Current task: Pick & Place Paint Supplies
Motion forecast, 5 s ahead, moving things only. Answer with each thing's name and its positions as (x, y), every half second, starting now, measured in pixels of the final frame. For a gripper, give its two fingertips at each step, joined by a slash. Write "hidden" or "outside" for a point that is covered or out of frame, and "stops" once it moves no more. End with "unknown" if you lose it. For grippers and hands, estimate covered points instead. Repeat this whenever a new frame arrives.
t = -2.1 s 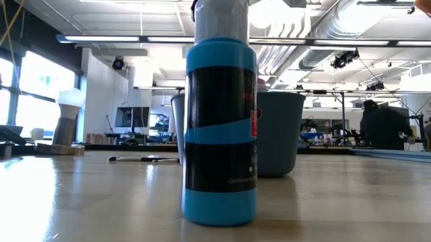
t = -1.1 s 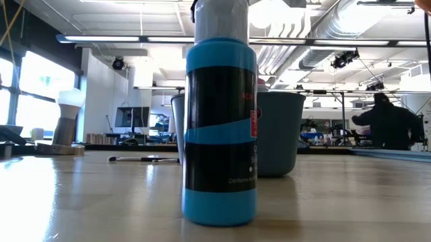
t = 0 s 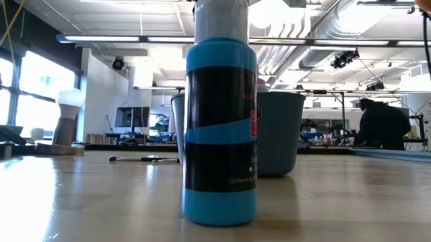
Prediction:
robot's left gripper: (241, 5)/outside (236, 16)/(238, 4) (230, 27)/(230, 17) (227, 46)/(227, 38) (225, 60)/(223, 54) (225, 61)/(223, 59) (238, 44)/(241, 40) (245, 31)/(252, 20) outside outside outside

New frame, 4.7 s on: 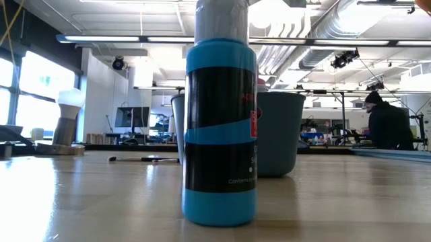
robot's left gripper: outside outside outside (147, 27)/(147, 27) (139, 62)/(139, 62) (120, 111)/(120, 111) (129, 111)/(129, 109) (127, 138)/(127, 135) (116, 154)/(114, 153) (115, 160)/(115, 160) (119, 157)/(120, 159)

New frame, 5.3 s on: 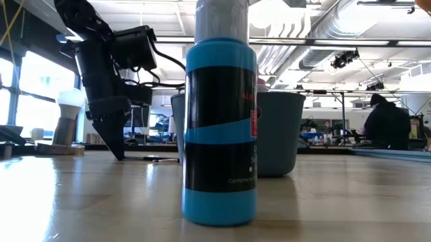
thin black-handled brush: (146, 159) (150, 157) (154, 147) (157, 118) (178, 61) (200, 22) hidden hidden hidden hidden hidden
robot's left gripper: (118, 158)/(119, 159) (117, 160)/(117, 160) (120, 156)/(120, 156) (132, 123)/(132, 123) (150, 69)/(150, 69) (184, 13)/(184, 13) (195, 28)/(195, 28) (198, 16)/(198, 16) (199, 14)/(199, 14) (204, 10)/(204, 10) (203, 7)/(203, 7)
robot's right gripper: outside outside outside outside outside outside outside (247, 4)/outside outside (243, 3)/outside (243, 15)/(243, 7)

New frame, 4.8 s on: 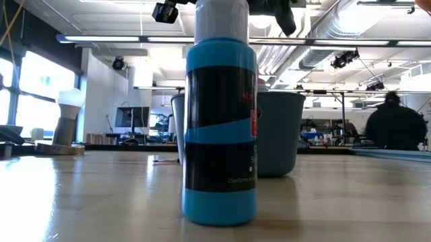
robot's left gripper: (203, 7)/(203, 7) (203, 5)/(203, 5) (203, 4)/(203, 4) (203, 5)/(204, 4) (207, 0)/outside (203, 4)/outside (202, 14)/outside (218, 13)/(220, 1) outside outside outside
robot's right gripper: (244, 12)/(244, 4) (242, 18)/(242, 10) (241, 17)/(241, 16) (242, 20)/(242, 19) (242, 20)/(242, 20) (246, 22)/(246, 21) outside outside outside outside outside

